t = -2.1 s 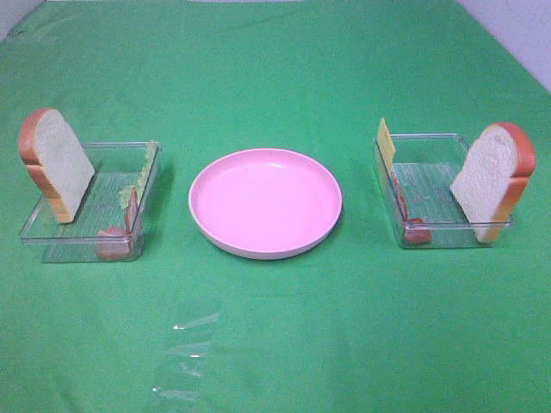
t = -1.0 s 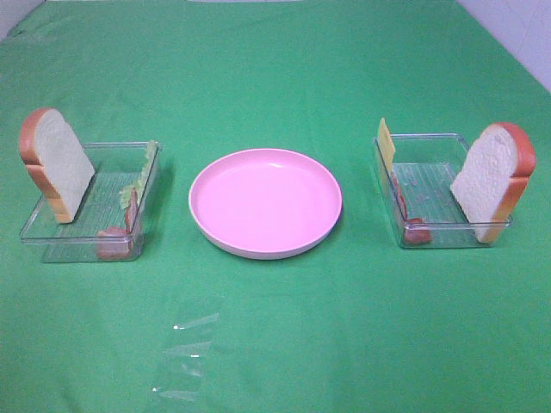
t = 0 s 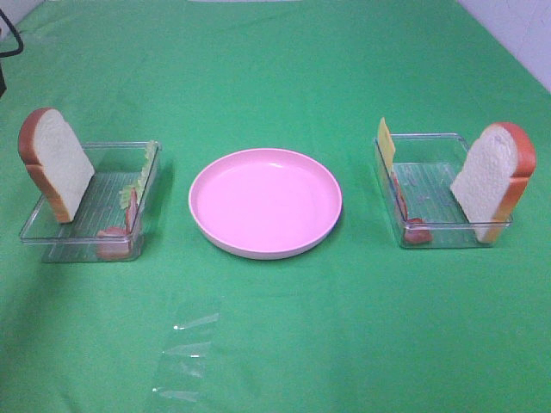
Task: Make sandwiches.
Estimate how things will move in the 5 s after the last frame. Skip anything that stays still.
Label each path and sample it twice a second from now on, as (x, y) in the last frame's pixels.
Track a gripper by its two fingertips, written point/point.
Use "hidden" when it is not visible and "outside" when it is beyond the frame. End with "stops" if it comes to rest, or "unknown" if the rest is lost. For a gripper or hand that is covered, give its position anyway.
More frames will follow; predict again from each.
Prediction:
bread slice: (56, 165) (56, 165) (56, 165) (56, 165) (59, 165) (61, 165) (52, 129) (86, 63) (211, 102) (271, 144) (286, 167)
left gripper: outside (0, 112)/(49, 120) (2, 146)/(75, 156) (17, 159)/(85, 163) (27, 157)/(74, 161) (36, 155)/(63, 159) (28, 119)/(52, 121) (62, 54)/(83, 51) (186, 97)/(206, 92) (249, 142)/(267, 136) (265, 164)/(284, 159)

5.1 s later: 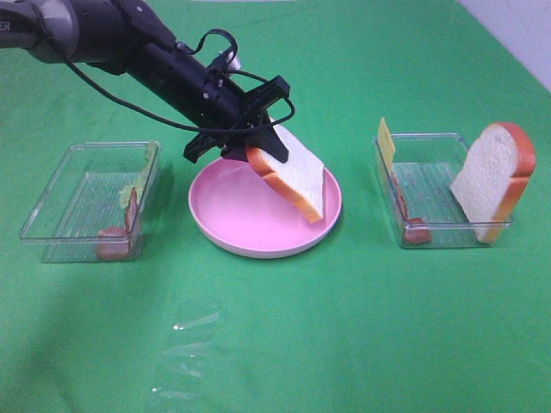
bread slice: (288, 171) (284, 184) (274, 190) (269, 196) (266, 202) (263, 206) stops
lettuce leaf: (140, 177) (140, 177) (140, 177) (140, 177) (140, 177) (140, 177) (140, 177) (140, 177) (148, 161) (167, 122) (236, 114)
left gripper: (267, 168)/(285, 163) (263, 180)/(282, 176) (238, 186)/(285, 174) (195, 174)/(255, 166) (141, 153)/(203, 155) (102, 140)/(164, 150) (116, 158)/(171, 167) (131, 164)/(167, 169) (149, 150)/(167, 153) (164, 109)/(173, 111) (230, 100)/(235, 101)

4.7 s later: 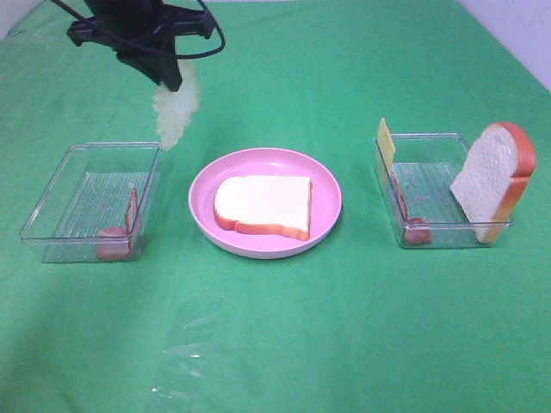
lettuce leaf: (176, 103) (284, 125) (321, 174) (299, 182) (283, 188) (276, 192) (272, 195) stops
left gripper: (170, 89)/(176, 91) (276, 111)/(281, 111) (314, 160)/(319, 159) (286, 168)/(291, 167) (265, 173)/(269, 173) (236, 165)/(269, 169) (183, 160)/(258, 172) (123, 178)/(209, 195) (88, 207)/(179, 221) (95, 205)/(183, 208) (98, 218)/(183, 223)

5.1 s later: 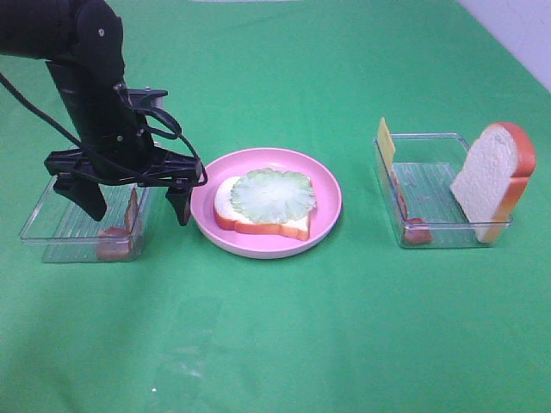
bacon strip: (121, 230) (122, 230) (122, 229) (123, 228) (125, 222) (147, 171) (228, 124) (311, 150) (321, 173) (304, 191) (290, 197)
left gripper: (98, 220)/(183, 225) (108, 221)/(173, 225) (122, 223)/(157, 225) (136, 224)/(142, 225) (138, 210)/(143, 211) (143, 157)/(148, 157) (222, 106)/(228, 105) (308, 132)/(313, 129) (309, 160)/(314, 157) (284, 182)/(289, 180) (254, 177)/(269, 177)

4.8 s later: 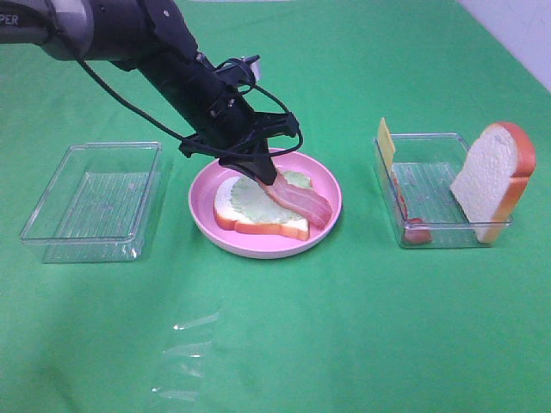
bacon strip: (294, 197) (282, 196) (270, 196) (262, 195) stops
left gripper: (268, 184)/(272, 183) (233, 166)/(264, 168) (199, 148)/(256, 153) (121, 108)/(195, 115) (0, 47)/(74, 54) outside outside outside outside outside outside

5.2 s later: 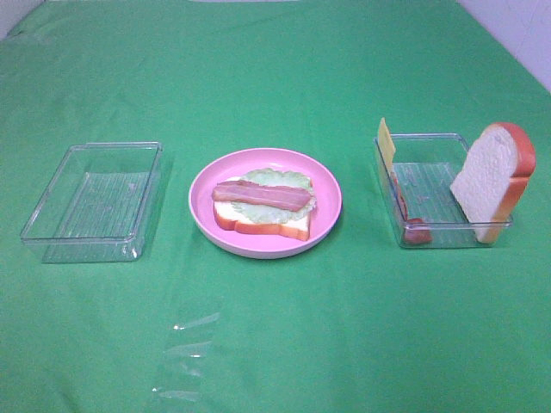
right gripper: outside (533, 132)/(547, 132) (397, 145)/(485, 144) (366, 178)/(445, 179) (356, 206)/(426, 205) (374, 211)/(421, 206) (376, 211)/(419, 207) (384, 211)/(413, 209) (397, 214)/(408, 213) stops

